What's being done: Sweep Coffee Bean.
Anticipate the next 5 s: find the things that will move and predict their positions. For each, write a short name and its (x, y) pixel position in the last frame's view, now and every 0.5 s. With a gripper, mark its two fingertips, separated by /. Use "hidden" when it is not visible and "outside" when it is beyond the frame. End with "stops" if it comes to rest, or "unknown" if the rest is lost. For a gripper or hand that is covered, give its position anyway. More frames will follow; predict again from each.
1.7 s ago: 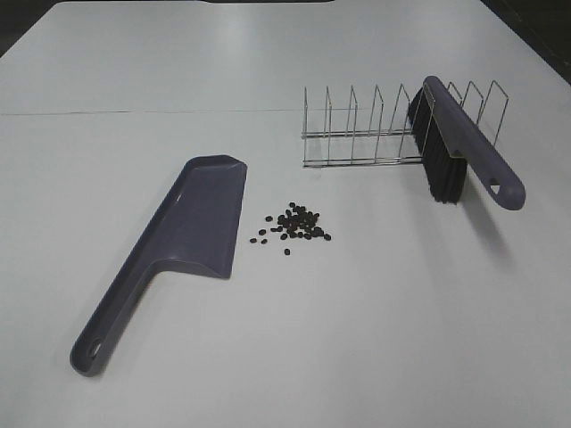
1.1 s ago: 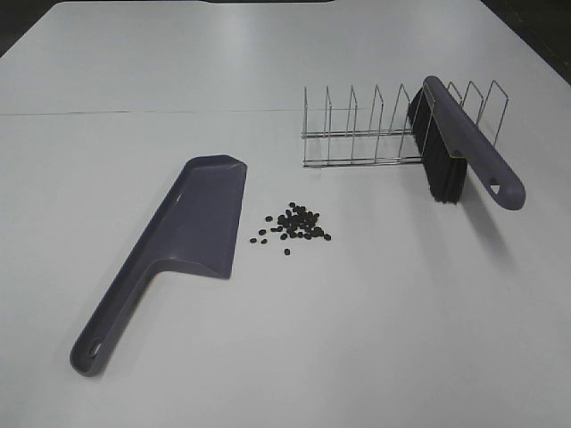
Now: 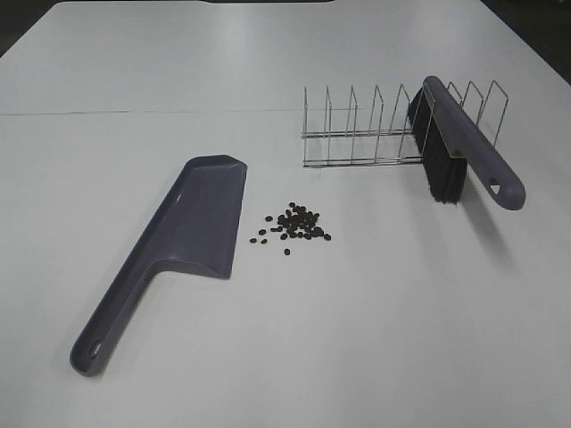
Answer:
left gripper: outside outside outside outside outside (0, 267)/(37, 264) (32, 278)/(95, 275) (62, 289)/(136, 289) (84, 299)/(154, 302) (94, 303)/(155, 309) (97, 304)/(143, 310)

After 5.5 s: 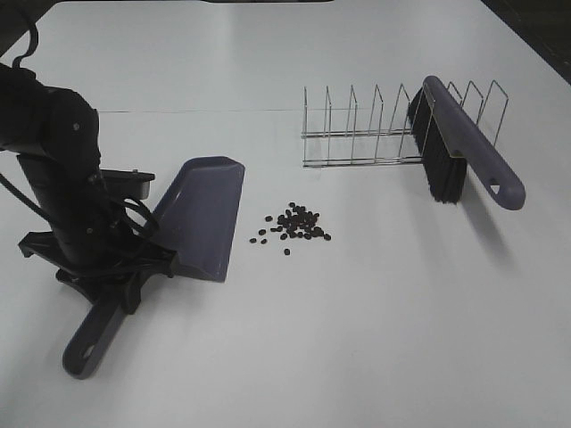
purple dustpan: (167, 249) (153, 241) (138, 234) (127, 228) stops
left gripper: (100, 306)/(131, 312) (80, 296)/(110, 303) (60, 286)/(89, 295) (44, 278)/(72, 288) stops
right gripper: outside outside outside outside outside (551, 110)/(569, 112) (518, 101)/(569, 103) (470, 93)/(546, 96) (445, 111)/(514, 114) (434, 131)/(491, 134) (434, 133)/(487, 136)

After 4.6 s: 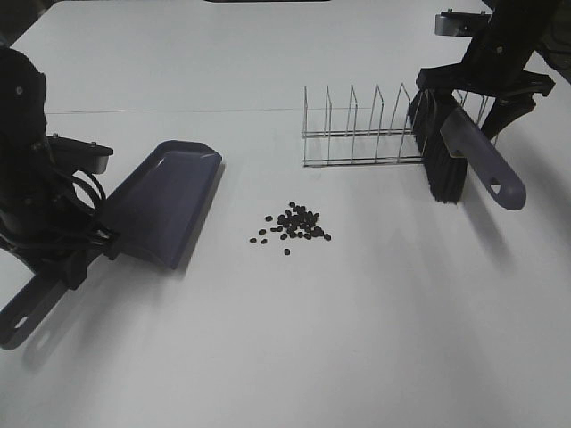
purple dustpan: (127, 228) (127, 228) (127, 228) (127, 228) (127, 228) (125, 229) (123, 230) (128, 232) (158, 237) (171, 239) (176, 243)
purple brush with black bristles: (459, 144) (459, 144) (463, 145) (467, 145) (480, 124) (495, 131) (509, 138) (525, 168) (540, 196) (537, 198) (468, 210)
left gripper: (45, 279)/(73, 289) (45, 279)/(73, 289) (45, 279)/(73, 289) (45, 279)/(73, 289) (45, 279)/(73, 289) (41, 278)/(69, 289) (37, 278)/(66, 288) (41, 276)/(68, 287) (72, 276)/(96, 289) (87, 277)/(110, 291) (91, 280)/(113, 293)
right gripper: (433, 134)/(487, 137) (434, 133)/(487, 136) (443, 135)/(480, 133) (450, 136)/(476, 130) (463, 116)/(489, 108) (479, 124)/(506, 115) (495, 133)/(522, 121) (511, 162)/(539, 150) (523, 187)/(552, 176) (518, 192)/(546, 183) (439, 203)/(466, 195)

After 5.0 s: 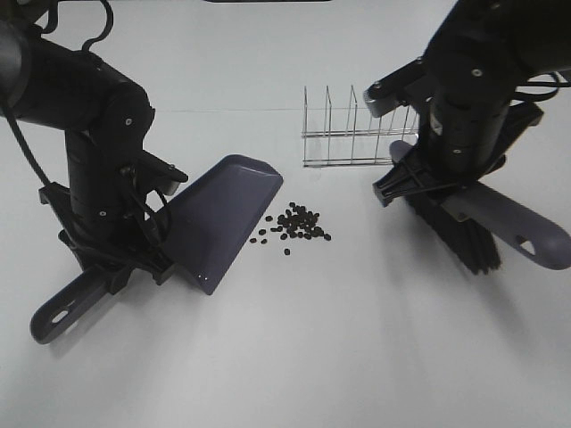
purple dustpan: (176, 243) (177, 243) (178, 250) (178, 252) (177, 254) (176, 255) (162, 241) (143, 235) (123, 230) (112, 227) (112, 229)
purple brush with black bristles: (468, 210) (368, 242) (312, 247) (255, 230) (268, 182) (340, 138) (416, 173) (460, 186) (500, 194) (520, 189) (497, 165)
pile of dark coffee beans: (294, 226) (293, 226) (278, 229) hidden hidden (174, 243) (162, 229) (142, 224) (122, 220) (111, 218) (111, 219)
left gripper: (91, 280)/(113, 293) (91, 281)/(114, 294) (95, 291)/(117, 305) (95, 293)/(117, 307) (93, 295)/(115, 310) (89, 298)/(113, 313) (80, 291)/(107, 302) (66, 292)/(96, 300) (51, 295)/(83, 300) (44, 297)/(77, 300) (44, 298)/(77, 301)
right gripper: (439, 203)/(466, 195) (336, 226)/(366, 223) (285, 223)/(314, 220) (236, 207)/(268, 204) (250, 165)/(282, 159) (311, 129)/(343, 118) (377, 166)/(412, 150) (428, 179)/(461, 164) (475, 187)/(507, 174) (498, 182)/(529, 168) (477, 156)/(503, 144)

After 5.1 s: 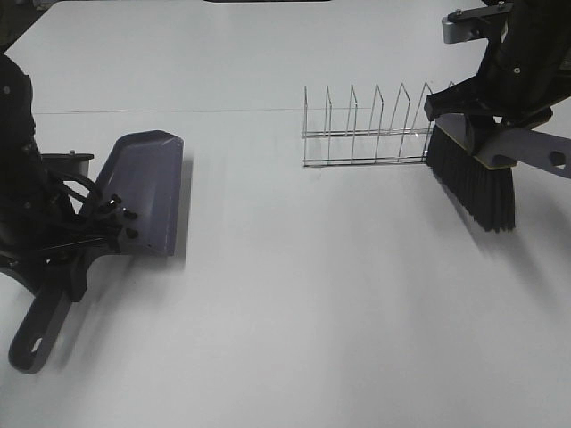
purple dustpan: (112, 229) (112, 229) (112, 230) (112, 230) (113, 231) (114, 231) (117, 226) (134, 201) (147, 193) (151, 197) (152, 201)
purple brush with black bristles: (493, 162) (482, 152) (477, 131) (469, 146) (463, 146) (462, 156) stops
pile of dark coffee beans: (111, 219) (111, 220) (111, 220) (111, 220) (113, 221) (113, 221) (115, 217) (129, 195) (140, 190) (144, 194) (146, 198)
left gripper: (44, 298)/(77, 301) (44, 298)/(77, 301) (44, 298)/(77, 301) (44, 298)/(77, 301) (46, 298)/(80, 301) (47, 298)/(81, 301) (52, 295)/(86, 298) (76, 268)/(108, 270) (93, 256)/(124, 257) (98, 256)/(129, 257) (84, 255)/(144, 251)
right gripper: (474, 152)/(500, 141) (464, 142)/(492, 133) (460, 119)/(487, 112) (452, 135)/(480, 132) (445, 133)/(477, 130) (434, 124)/(492, 124) (441, 99)/(519, 93) (465, 47)/(551, 41) (481, 21)/(569, 15) stops

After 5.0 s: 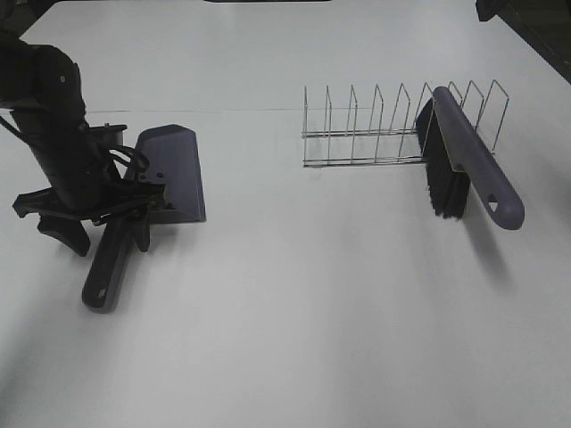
left gripper: (84, 255)/(144, 251) (21, 204)/(92, 198) outside outside outside outside outside outside outside outside outside
right gripper: (482, 21)/(569, 15) (491, 43)/(569, 41) (507, 46)/(569, 49) (539, 158)/(569, 166) outside outside outside outside outside outside outside

